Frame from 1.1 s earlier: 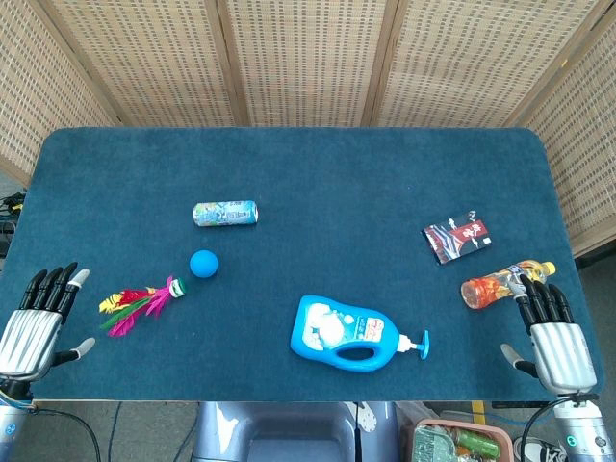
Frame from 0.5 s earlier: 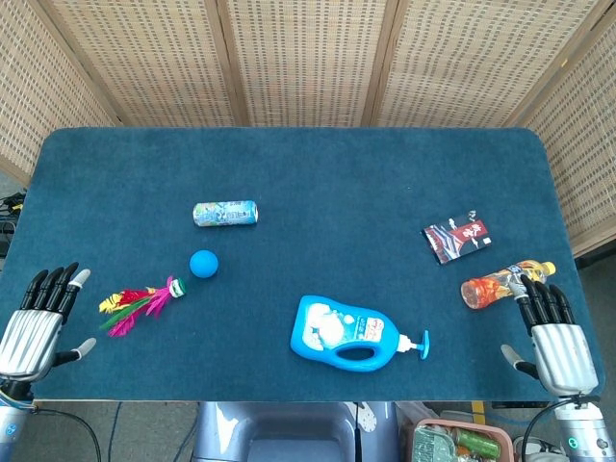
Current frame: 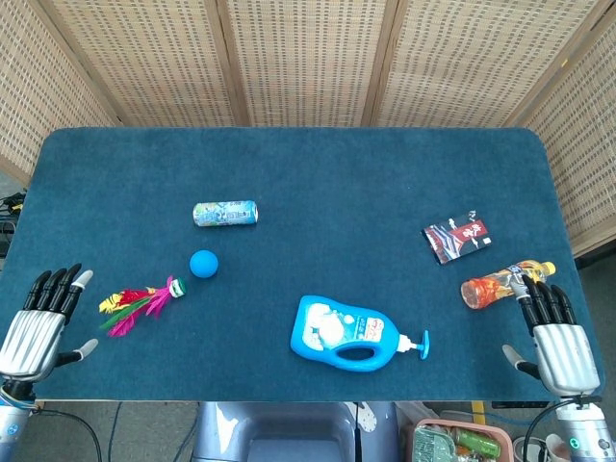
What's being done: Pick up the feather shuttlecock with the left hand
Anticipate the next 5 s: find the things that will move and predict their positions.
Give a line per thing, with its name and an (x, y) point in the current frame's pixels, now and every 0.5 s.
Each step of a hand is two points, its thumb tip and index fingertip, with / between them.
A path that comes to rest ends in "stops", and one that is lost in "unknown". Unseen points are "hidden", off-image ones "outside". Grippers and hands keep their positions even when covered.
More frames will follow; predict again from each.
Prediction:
colorful feather shuttlecock: (142, 303) (142, 303) (142, 303) (142, 303) (142, 303) (142, 303) (142, 303) (138, 300) (129, 289) (118, 272) (128, 266)
left robot hand: (96, 342)/(91, 272) (93, 342)/(91, 284) (84, 342)/(88, 309) (97, 344)/(99, 321) (103, 340)/(105, 320) (102, 334)/(105, 317) (111, 328)/(112, 318) (106, 319)/(106, 313) (104, 299)/(104, 294) (105, 273)/(105, 269) (114, 272)/(114, 267)

